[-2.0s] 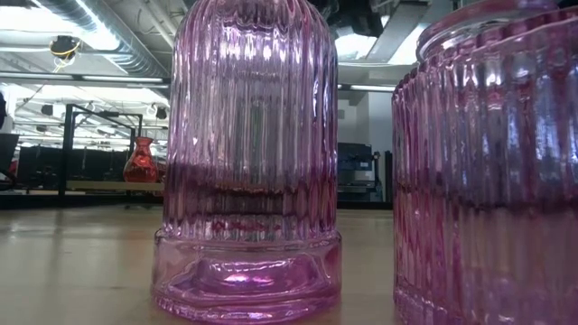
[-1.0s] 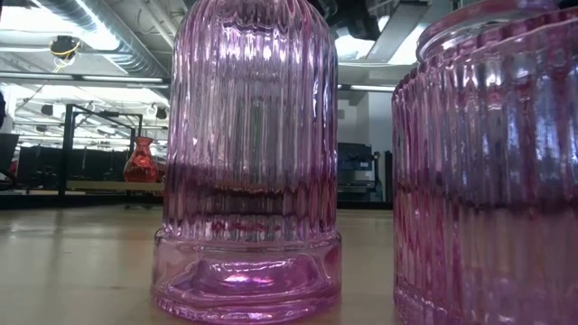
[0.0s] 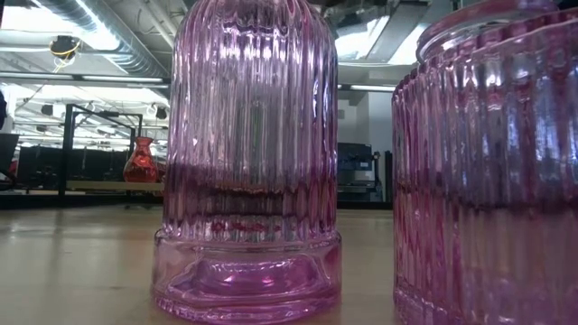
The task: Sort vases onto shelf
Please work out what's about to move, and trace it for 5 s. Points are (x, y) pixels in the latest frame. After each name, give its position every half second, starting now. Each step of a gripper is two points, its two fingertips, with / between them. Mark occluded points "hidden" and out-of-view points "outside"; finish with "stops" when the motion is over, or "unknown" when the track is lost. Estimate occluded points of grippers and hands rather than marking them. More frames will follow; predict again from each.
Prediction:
left gripper: (244, 14)/(260, 11) (233, 59)/(247, 54) (221, 113)/(235, 108) (217, 118)/(231, 114) (216, 123)/(230, 118) (219, 125)/(232, 120) (219, 125)/(232, 121) (219, 126)/(233, 121) (218, 127)/(234, 122) (217, 129)/(237, 123) (215, 129)/(238, 123)

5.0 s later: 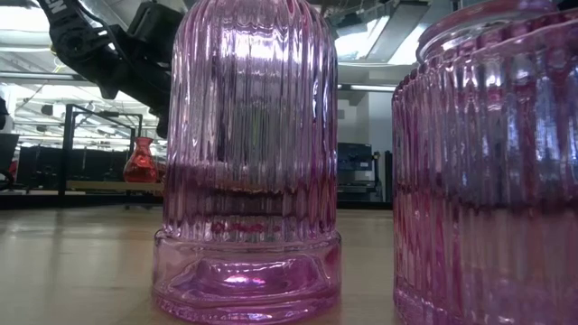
left gripper: (215, 129)/(238, 123) (207, 128)/(231, 121) (197, 125)/(223, 119) (186, 105)/(214, 99) (191, 47)/(219, 41) outside outside outside outside outside outside
right gripper: outside outside outside outside outside outside (467, 73)/(494, 78) (455, 98)/(481, 103) (451, 114)/(473, 119) (447, 120)/(465, 125) (430, 116)/(448, 121)

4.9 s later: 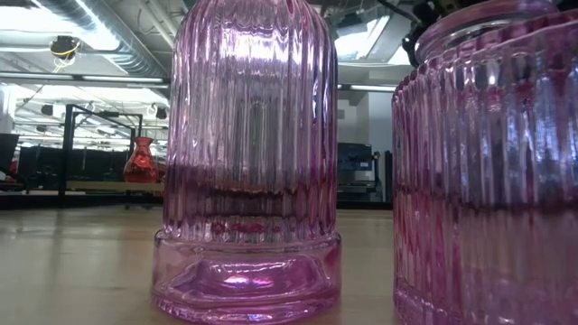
red ribbed glass vase: hidden (401, 143) (355, 94) (302, 51) (276, 39) (271, 38) (269, 39) (268, 39) stops
right gripper: (435, 120)/(453, 125) (406, 99)/(424, 105) (360, 52)/(379, 59) (305, 14)/(323, 23) (275, 7)/(293, 16) (268, 7)/(285, 15) (265, 10)/(282, 17) (262, 13)/(279, 20) (260, 14)/(277, 21) (260, 14)/(277, 21) (256, 14)/(284, 23)

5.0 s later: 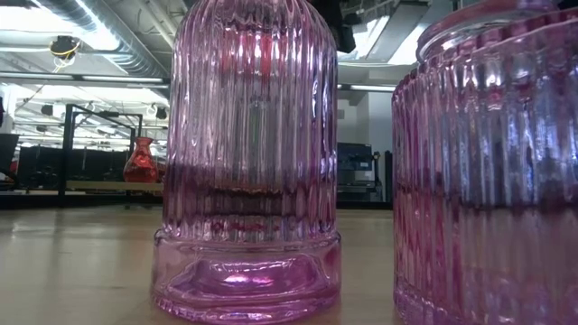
red ribbed glass vase: (264, 41) (230, 47) (181, 56) (149, 107) (132, 143) (117, 142) (117, 150) (126, 149) (144, 122) (144, 133) (140, 138)
left gripper: (256, 5)/(274, 4) (223, 8)/(241, 6) (172, 19)/(191, 16) (135, 81)/(154, 79) (122, 115)/(142, 114) (111, 118)/(131, 120) (109, 125)/(128, 127) (117, 126)/(136, 127) (137, 101)/(155, 103) (139, 111)/(158, 114) (135, 116)/(153, 119)

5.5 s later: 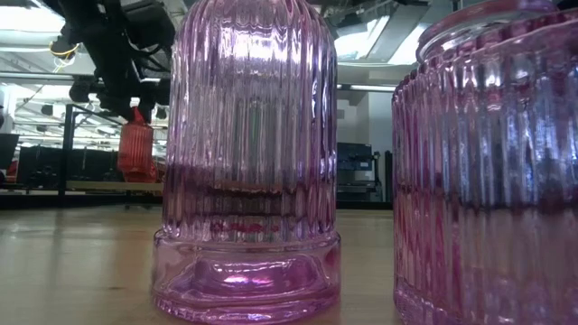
left gripper: (131, 121)/(148, 124) (130, 124)/(147, 126) (132, 126)/(149, 129) (134, 128)/(150, 131) (134, 129)/(150, 131) (132, 123)/(151, 126) (140, 107)/(158, 105) (148, 91)/(166, 84) (162, 70)/(181, 61) (180, 46)/(200, 37) (175, 60)/(194, 53)

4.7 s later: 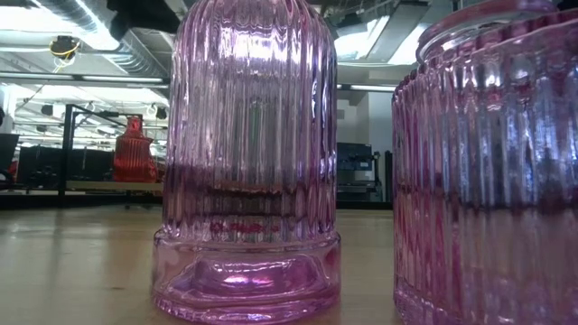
left gripper: (188, 36)/(208, 27) (167, 77)/(185, 70) (136, 143)/(146, 141) (121, 158)/(130, 156) (131, 158)/(140, 156) (135, 162)/(144, 162) (133, 163)/(141, 164) (145, 164)/(154, 165) (130, 153)/(138, 153) (111, 156)/(118, 158) (119, 160)/(126, 161)

